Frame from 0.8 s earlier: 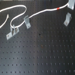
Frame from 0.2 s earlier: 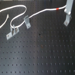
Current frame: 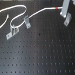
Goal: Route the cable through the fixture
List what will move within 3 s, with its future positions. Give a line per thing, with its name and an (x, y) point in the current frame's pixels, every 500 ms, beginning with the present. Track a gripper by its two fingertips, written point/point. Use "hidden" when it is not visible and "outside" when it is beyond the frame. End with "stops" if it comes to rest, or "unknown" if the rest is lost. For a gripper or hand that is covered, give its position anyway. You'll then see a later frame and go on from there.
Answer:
white cable with red band: (30, 17) (30, 16) (30, 15) (31, 14) (31, 13) (31, 13) (31, 13)
robot gripper: (74, 4)/(74, 3) (71, 5)/(73, 4) (70, 7)/(71, 6) (66, 7)/(68, 6) (63, 8)/(64, 6) (60, 9)/(62, 7) (60, 9)/(61, 8)

